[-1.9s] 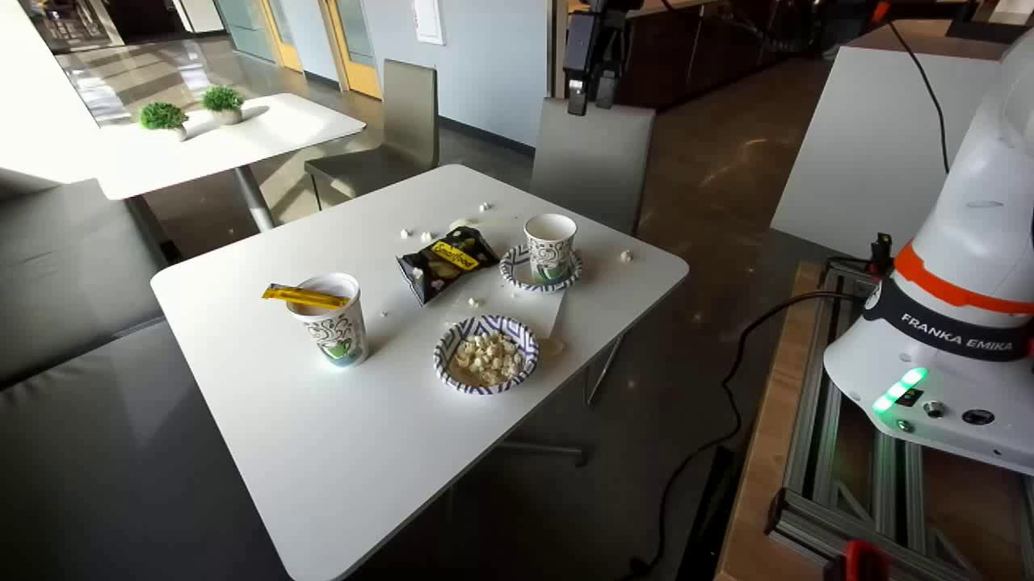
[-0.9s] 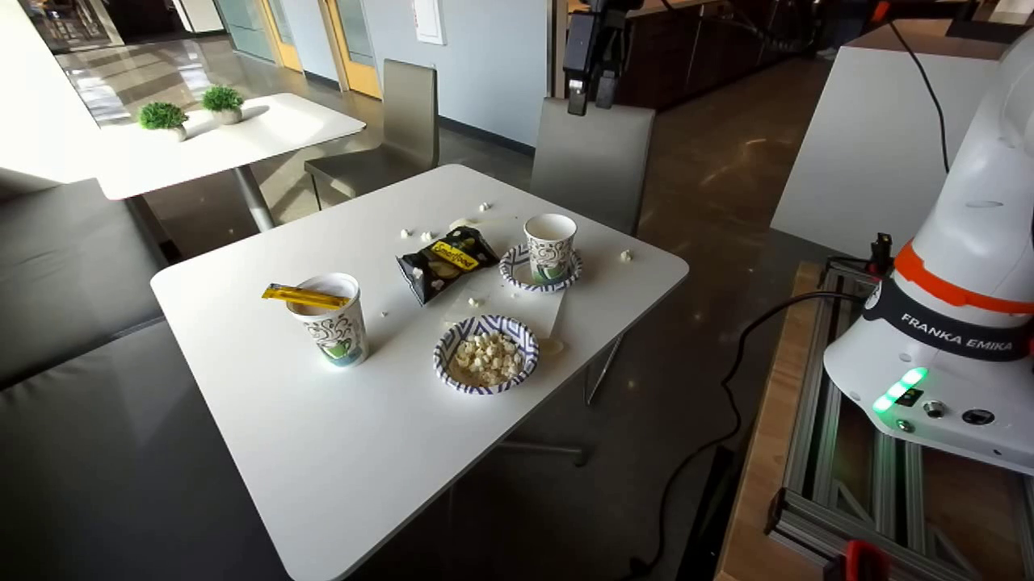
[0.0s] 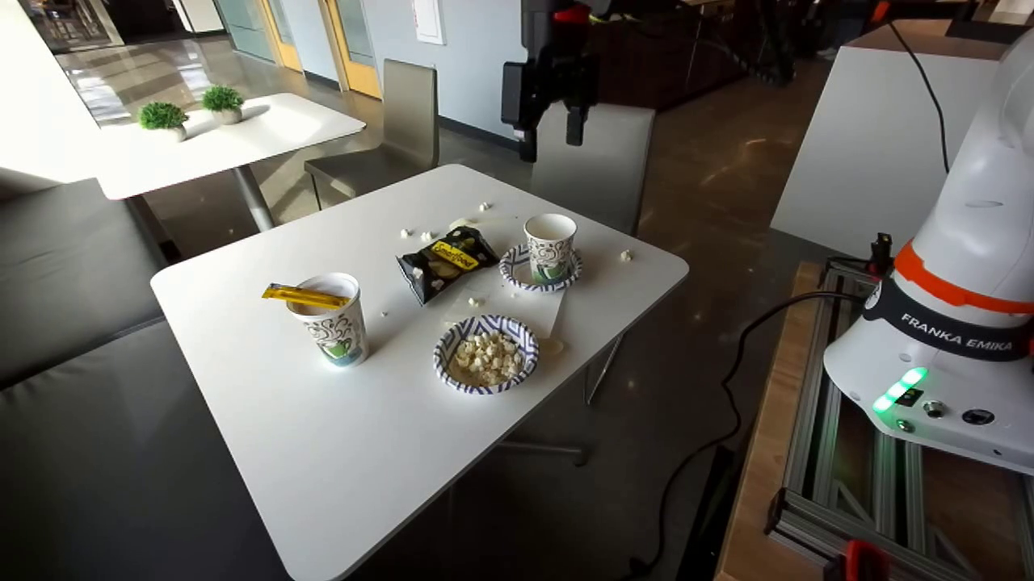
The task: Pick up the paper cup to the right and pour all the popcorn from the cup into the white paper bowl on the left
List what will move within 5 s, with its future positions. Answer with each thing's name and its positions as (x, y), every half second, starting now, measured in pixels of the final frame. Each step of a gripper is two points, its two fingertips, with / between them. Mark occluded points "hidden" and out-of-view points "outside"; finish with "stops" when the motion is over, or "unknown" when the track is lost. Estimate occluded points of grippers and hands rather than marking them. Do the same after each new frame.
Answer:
patterned paper cup: (549, 249) (549, 249) (549, 249) (549, 248) (544, 244) (548, 235) (553, 232) (536, 261) (508, 298) (488, 318) (468, 324)
gripper: (572, 145)/(530, 162) (556, 181)/(506, 203) (549, 217)/(504, 239) (539, 242)/(515, 254) (525, 246)/(523, 247) (530, 224)/(528, 225) (542, 213)/(540, 214) (527, 239)/(526, 240) (502, 269)/(500, 269) (487, 289)/(486, 289) (468, 293)/(467, 292)

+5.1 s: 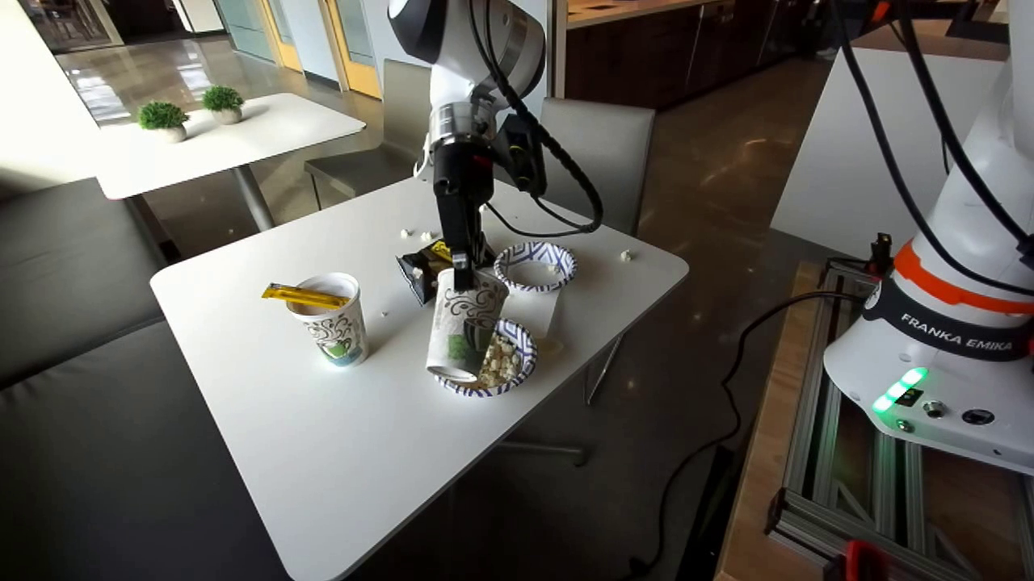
patterned paper cup: (465, 324) (462, 323) (454, 309) (450, 287) (429, 278) (415, 265) (410, 254) (410, 249) (410, 246) (404, 229) (407, 201)
gripper: (469, 293)/(468, 292) (469, 292)/(468, 290) (464, 275)/(463, 273) (468, 251)/(467, 248) (451, 243)/(451, 240) (432, 234)/(432, 230) (441, 218)/(441, 214) (439, 211)/(439, 207) (437, 217)/(437, 213) (427, 197)/(426, 193) (417, 178)/(416, 176)

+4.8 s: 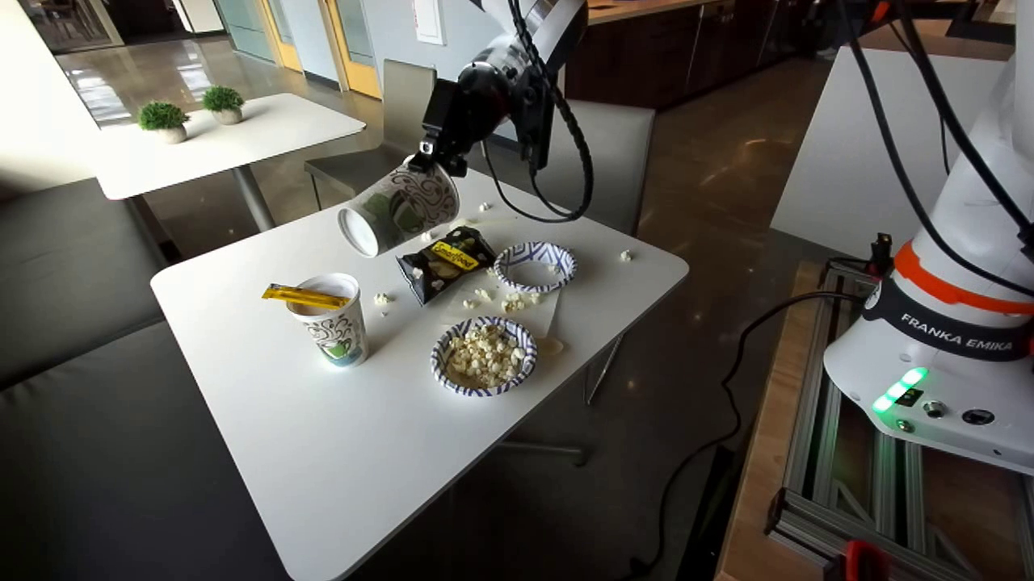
patterned paper cup: (399, 207) (419, 191) (439, 176) (461, 163) (489, 152) (516, 141) (515, 150) (520, 177) (521, 191) (521, 202) (520, 207)
gripper: (420, 178)/(420, 175) (411, 176)/(410, 175) (434, 157)/(433, 156) (464, 159)/(462, 160) (463, 151)/(461, 152) (513, 133)/(512, 134) (509, 144)/(508, 146) (518, 174)/(517, 175) (519, 190)/(518, 191) (518, 199)/(516, 203) (520, 165)/(508, 186)

